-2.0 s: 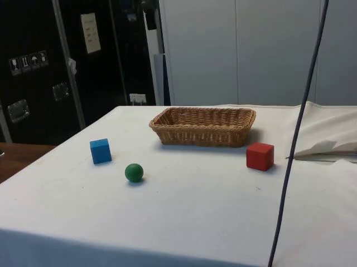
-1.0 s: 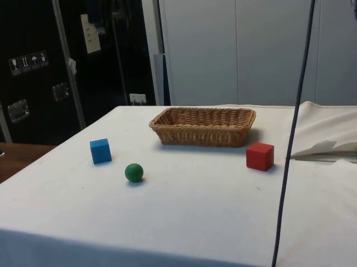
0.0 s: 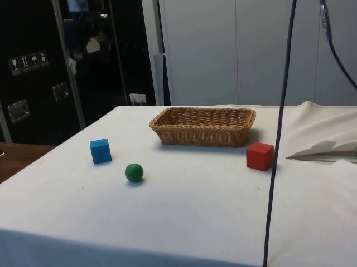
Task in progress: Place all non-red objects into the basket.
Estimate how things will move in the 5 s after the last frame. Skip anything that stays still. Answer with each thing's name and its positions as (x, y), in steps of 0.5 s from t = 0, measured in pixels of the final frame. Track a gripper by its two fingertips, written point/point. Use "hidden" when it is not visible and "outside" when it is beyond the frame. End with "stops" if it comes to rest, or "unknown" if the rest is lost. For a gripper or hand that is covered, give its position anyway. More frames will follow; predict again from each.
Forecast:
black two-finger gripper: (83, 73)/(106, 62) (78, 91)/(103, 80) (77, 111)/(103, 100) (79, 129)/(107, 118) (86, 143)/(114, 131) (90, 155)/(120, 143) (83, 151)/(114, 140) (81, 149)/(112, 137) (80, 146)/(112, 133) (84, 152)/(116, 140) (83, 155)/(115, 143)

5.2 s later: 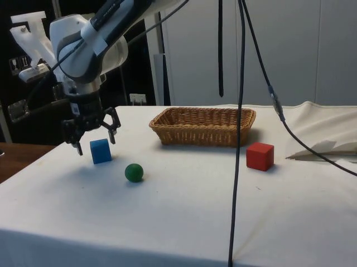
blue cube: (100, 151) (100, 151) (100, 142) (102, 126) (105, 112) (109, 105) (116, 102) (127, 101) (137, 100) (148, 101) (161, 104)
black two-finger gripper: (81, 155)/(113, 143) (86, 155)/(110, 146) (90, 145)/(109, 137) (91, 130)/(111, 121) (95, 116)/(112, 107) (100, 109)/(116, 100) (108, 105)/(124, 98) (119, 104)/(133, 97) (130, 103)/(143, 96) (142, 104)/(153, 97) (155, 106)/(166, 100)

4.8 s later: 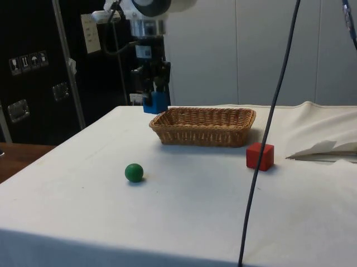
blue cube: (155, 103) (170, 105) (179, 111) (183, 118) (183, 122) stops
black two-finger gripper: (149, 106)/(161, 99) (164, 107)/(175, 101) (174, 114)/(183, 107) (177, 122)/(187, 115) (175, 123)/(189, 112) (172, 113)/(188, 104) (168, 101)/(184, 93) (161, 90)/(177, 83) (153, 90)/(169, 83) (144, 94)/(162, 86) (138, 107)/(155, 98)

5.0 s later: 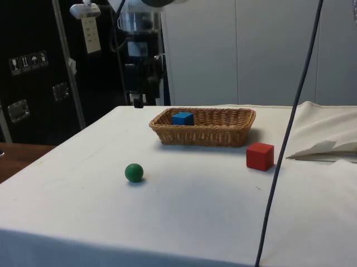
green ball: (134, 173) (134, 173) (134, 173) (134, 173) (134, 173) (134, 173) (134, 174) (142, 160) (150, 147) (159, 135) (171, 126)
black two-finger gripper: (138, 107)/(155, 98) (129, 123)/(146, 111) (123, 142)/(141, 128) (120, 160)/(137, 145) (123, 175)/(141, 159) (126, 181)/(142, 165) (131, 182)/(138, 173) (139, 170)/(146, 160) (147, 157)/(154, 148) (157, 144)/(162, 136) (169, 133)/(174, 126)

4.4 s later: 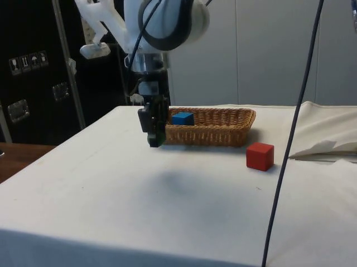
green ball: (157, 137) (169, 127) (181, 118) (192, 111) (203, 107) (211, 107) (215, 112) (218, 117) (220, 119) stops
black two-finger gripper: (154, 146)/(160, 137) (167, 136)/(172, 128) (179, 125)/(183, 119) (191, 117)/(194, 111) (202, 113)/(205, 107) (210, 113)/(213, 107) (214, 118)/(217, 113) (218, 123)/(221, 117) (218, 126)/(223, 116) (216, 122)/(223, 112) (210, 110)/(217, 102)

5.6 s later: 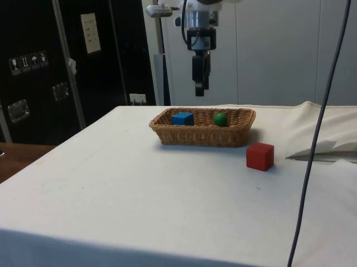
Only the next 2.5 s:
black two-finger gripper: (200, 96)/(205, 89) (193, 89)/(197, 83) (186, 91)/(189, 85) (181, 94)/(185, 88) (176, 98)/(184, 91) (172, 101)/(182, 94)

